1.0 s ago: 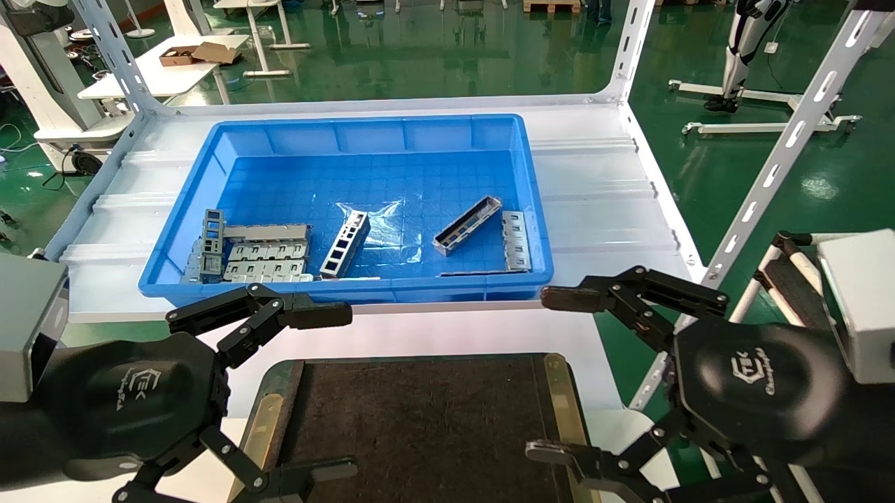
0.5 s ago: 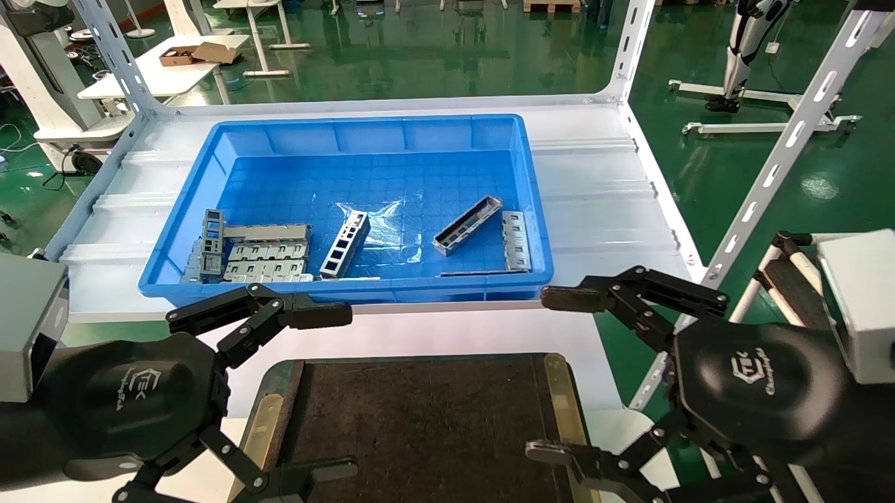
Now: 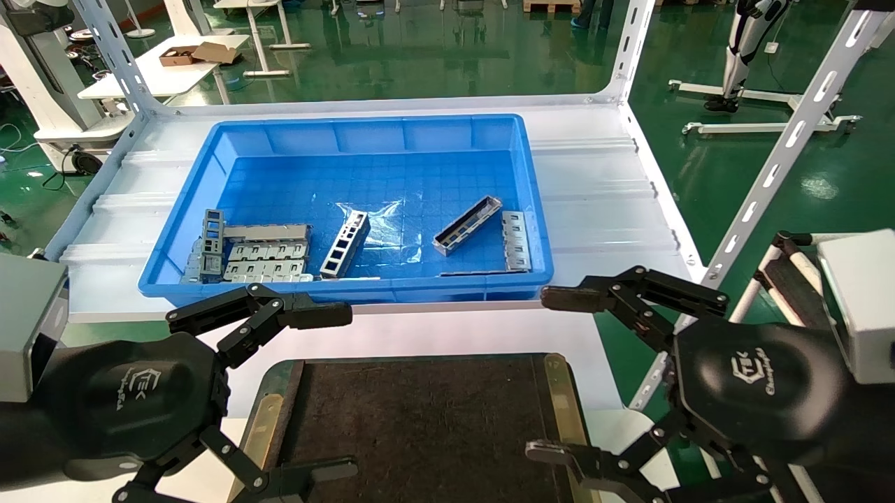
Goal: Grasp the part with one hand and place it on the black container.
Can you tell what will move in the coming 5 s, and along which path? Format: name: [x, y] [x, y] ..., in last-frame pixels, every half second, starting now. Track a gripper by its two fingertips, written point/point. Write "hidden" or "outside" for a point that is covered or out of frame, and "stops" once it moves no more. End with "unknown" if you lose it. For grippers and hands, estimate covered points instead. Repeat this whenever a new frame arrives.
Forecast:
silver metal bracket: [467, 225] [467, 225] [467, 225] [467, 225] [467, 225] [467, 225] [467, 225] [467, 219] [466, 204] [465, 189] [487, 153]
robot's left gripper: [307, 447]/[312, 315] [320, 435]/[322, 310] [389, 345]/[373, 256] [440, 242]/[415, 184] [474, 219]/[444, 174] [467, 233]/[437, 191] [461, 232]/[429, 193] [456, 231]/[425, 199] [451, 229]/[430, 209] [448, 203]/[437, 194] [474, 154]/[464, 145]
robot's right gripper: [559, 439]/[566, 318] [559, 439]/[566, 318] [559, 439]/[566, 318] [559, 439]/[566, 318] [559, 439]/[566, 318] [559, 439]/[566, 318] [559, 438]/[565, 318] [554, 430]/[560, 323] [542, 405]/[548, 339] [538, 380]/[540, 359] [538, 372]/[538, 366]

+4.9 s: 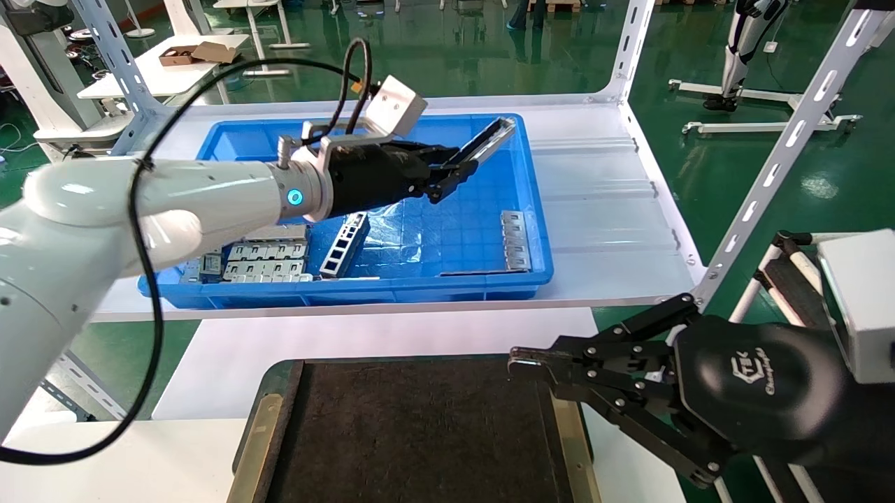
silver metal bracket: [477, 149] [526, 168] [501, 341] [481, 392] [465, 427] [443, 413] [430, 406] stops
robot's left gripper: [466, 160]/[456, 151] [491, 173]/[483, 160] [457, 321]/[453, 304] [440, 443]/[433, 428] [443, 439]/[433, 433] [429, 424]/[418, 423] [420, 415]/[410, 416] [418, 417]/[407, 419] [417, 422]/[406, 424] [423, 420]/[401, 421] [445, 418]/[408, 409]
robot's right gripper: [538, 373]/[538, 366] [538, 372]/[538, 366] [538, 372]/[538, 366] [538, 372]/[538, 366] [538, 372]/[538, 366] [538, 372]/[538, 366] [538, 372]/[538, 366] [538, 372]/[538, 366] [538, 374]/[539, 365] [539, 388]/[542, 352] [547, 417]/[553, 331]

